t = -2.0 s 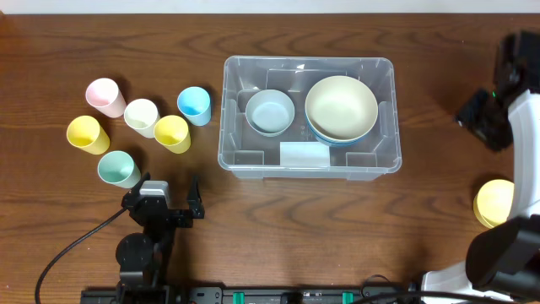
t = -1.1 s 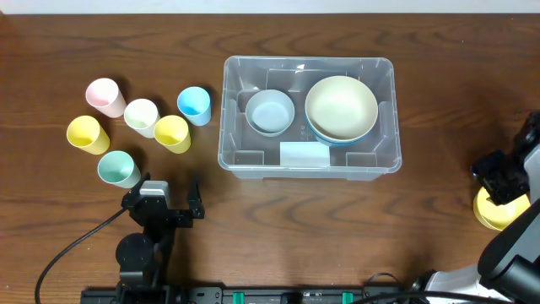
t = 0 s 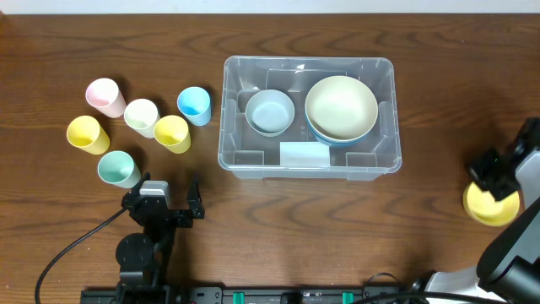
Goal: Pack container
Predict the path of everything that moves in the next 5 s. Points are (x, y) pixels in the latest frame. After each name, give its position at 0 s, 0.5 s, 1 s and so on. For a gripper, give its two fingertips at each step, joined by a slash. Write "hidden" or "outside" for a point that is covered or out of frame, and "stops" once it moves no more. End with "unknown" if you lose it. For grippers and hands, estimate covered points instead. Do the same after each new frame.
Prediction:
small yellow bowl: (491, 201) (452, 76) (363, 62) (277, 84) (273, 90) (271, 101) (270, 111) stops
robot's right gripper: (474, 175)/(474, 175) (456, 59)/(456, 59) (290, 59)/(290, 59) (257, 98)/(257, 98) (256, 103)/(256, 103) (254, 112)/(254, 112) (248, 118)/(262, 108) (348, 79)/(367, 76) (505, 117)/(520, 130) outside (538, 186)/outside

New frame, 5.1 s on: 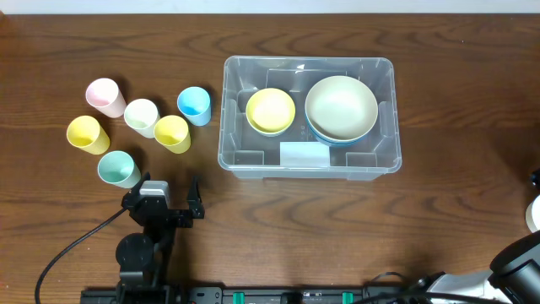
small white bowl: (538, 216) (538, 216) (536, 208) (532, 201) (510, 123) (429, 24) hidden hidden (270, 111) stops
robot's right gripper: (538, 184)/outside (531, 191)/outside (531, 202)/outside (538, 203)/(538, 203) (504, 102)/(504, 102) (386, 11)/(386, 11) (256, 66)/(256, 66) (252, 101)/(252, 101) (249, 119)/(264, 108) (252, 109)/(271, 96) (403, 39)/(441, 40)

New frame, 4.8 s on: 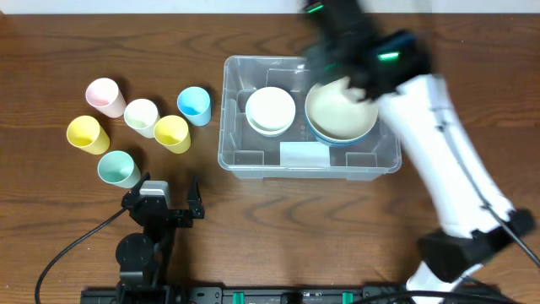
robot's left gripper: (150, 172)/(195, 174) (150, 172)/(195, 174) (150, 172)/(195, 174) (162, 170)/(204, 175) (147, 139)/(194, 138) (170, 112)/(209, 107) (161, 93)/(200, 89) (164, 99)/(193, 96) (171, 99)/(185, 98) (173, 102)/(183, 101) (178, 105)/(179, 105)
robot's right gripper: (327, 52)/(358, 42) (468, 54)/(514, 76) (476, 67)/(519, 95) stops

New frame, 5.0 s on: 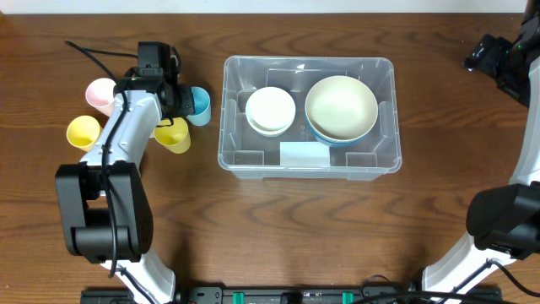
blue cup: (195, 106) (194, 100) (193, 71) (248, 97) (300, 136) (308, 147) (315, 147) (309, 146) (303, 144) stops
robot's left gripper: (178, 105)/(180, 105) (178, 100)/(179, 100) (164, 60)/(165, 60) (234, 94)/(235, 94) (290, 132)/(291, 132) (294, 134)/(295, 134) (300, 135)/(301, 136) (305, 136)/(306, 137) (303, 135)/(308, 138) (288, 132)/(298, 137) (169, 96)/(191, 94)

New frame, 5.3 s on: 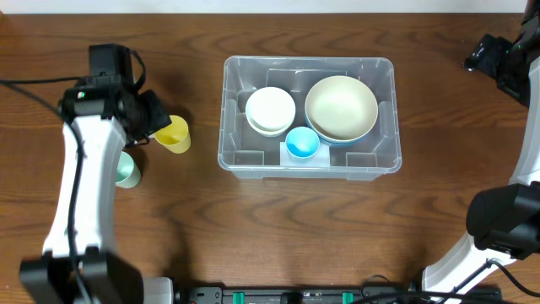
yellow cup: (173, 134) (173, 134) (178, 132) (182, 106) (220, 103) (283, 125) (295, 132) (302, 142) stops
robot's left gripper: (144, 128)/(163, 118) (152, 144)/(168, 132) (161, 140)/(162, 139) (169, 117)/(170, 116) (217, 85)/(217, 85) (281, 121)/(282, 121) (280, 125)/(281, 125) (269, 121)/(292, 131) (232, 98)/(260, 104) (133, 94)/(161, 87) (149, 116)/(173, 110)

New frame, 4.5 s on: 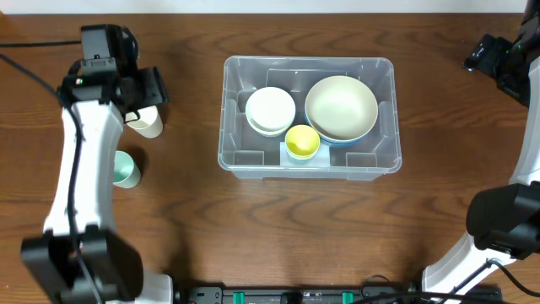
white cup: (143, 118) (144, 119) (144, 119) hidden hidden hidden hidden hidden hidden (301, 139) (301, 139)
robot's left gripper: (133, 94)/(161, 87) (149, 116)/(173, 110) (163, 117)/(165, 116) (168, 122)/(169, 122) (215, 96)/(216, 96) (291, 121)/(292, 122) (314, 142)/(315, 143) (302, 131)/(316, 149) (217, 102)/(246, 111) (111, 147)/(144, 135) (120, 157)/(148, 144)

